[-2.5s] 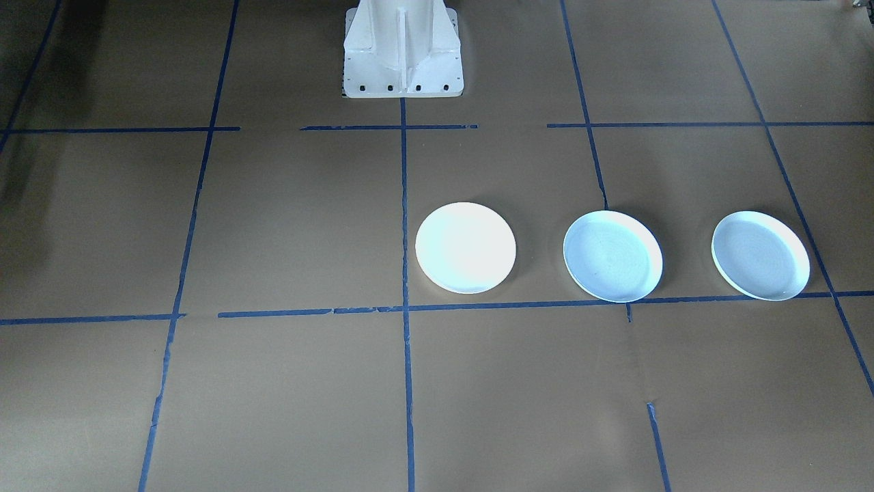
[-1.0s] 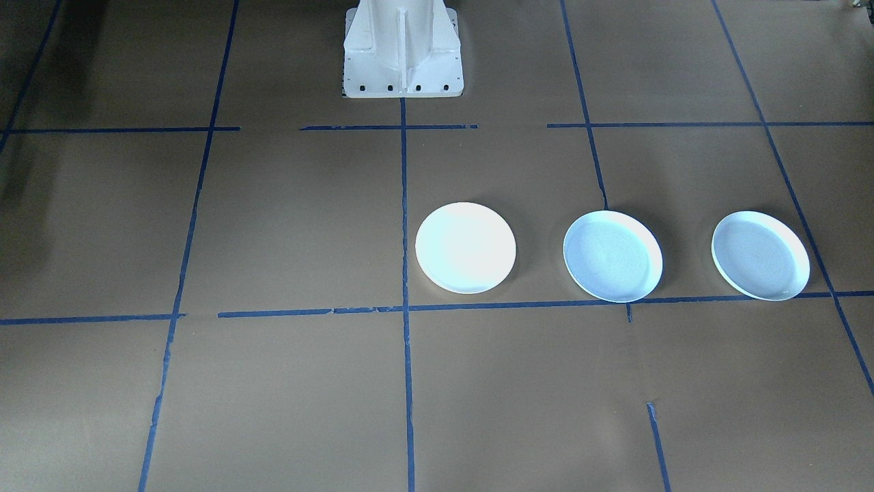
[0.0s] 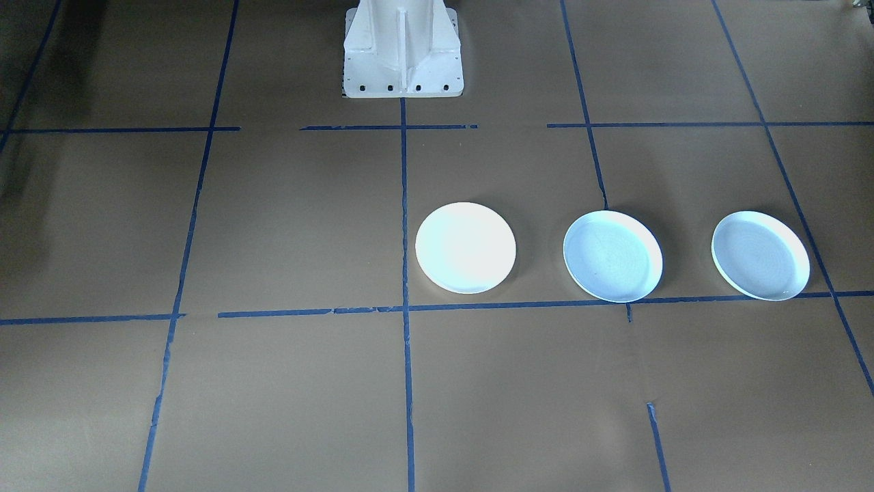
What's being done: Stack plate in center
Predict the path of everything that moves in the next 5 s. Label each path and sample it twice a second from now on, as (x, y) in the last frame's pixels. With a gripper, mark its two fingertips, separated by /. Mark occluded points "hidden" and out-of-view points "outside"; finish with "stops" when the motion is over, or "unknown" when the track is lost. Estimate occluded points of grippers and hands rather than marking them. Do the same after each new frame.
pale lavender plate: (761, 256) (761, 256) (761, 256) (760, 255) (760, 255) (759, 254) (719, 249) (669, 241) (645, 245) (625, 250) (613, 253)
black robot gripper: outside outside (799, 254)/(800, 257) (800, 253)/(801, 255) (801, 251)/(803, 254) (803, 249)/(804, 252) (763, 247)/(764, 250) (712, 245)/(714, 248) (689, 247)/(690, 250) (669, 250)/(670, 253) (635, 251)/(636, 254)

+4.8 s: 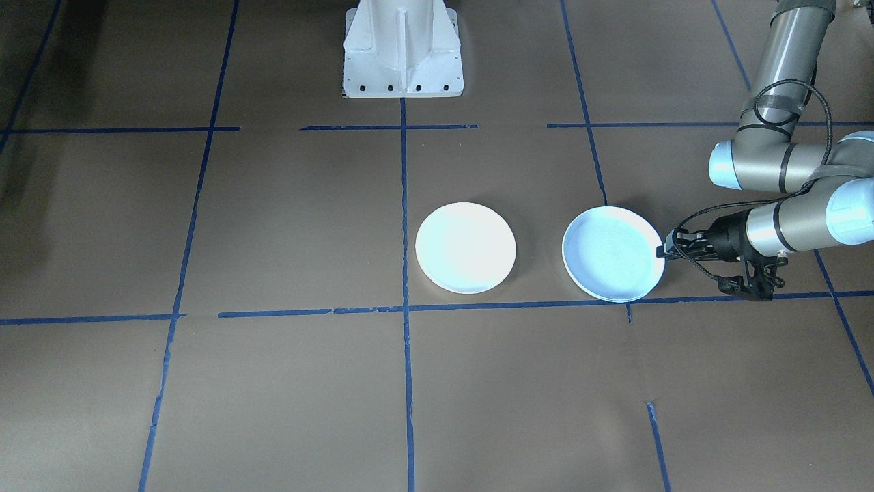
white plate: (466, 247) (466, 247) (466, 247) (464, 247) (459, 246) (474, 247) (530, 248) (587, 250) (623, 252) (617, 253) (613, 254)
black robot gripper: (657, 251)/(658, 254) (603, 249)/(603, 254) (548, 247)/(549, 253) (506, 243)/(507, 250) (500, 233)/(501, 239) (515, 229)/(517, 234) (573, 235)/(575, 239) (631, 241)/(633, 244) (670, 243)/(671, 246) (669, 238)/(667, 244) (705, 234)/(703, 240)

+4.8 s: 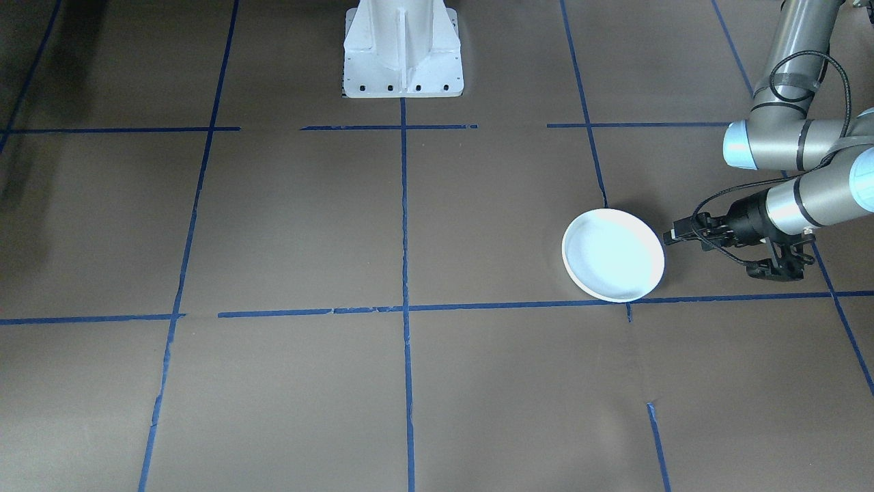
black robot gripper: (668, 235)/(665, 242) (760, 232)/(758, 238) (845, 228)/(844, 235) outside outside outside outside outside outside outside outside

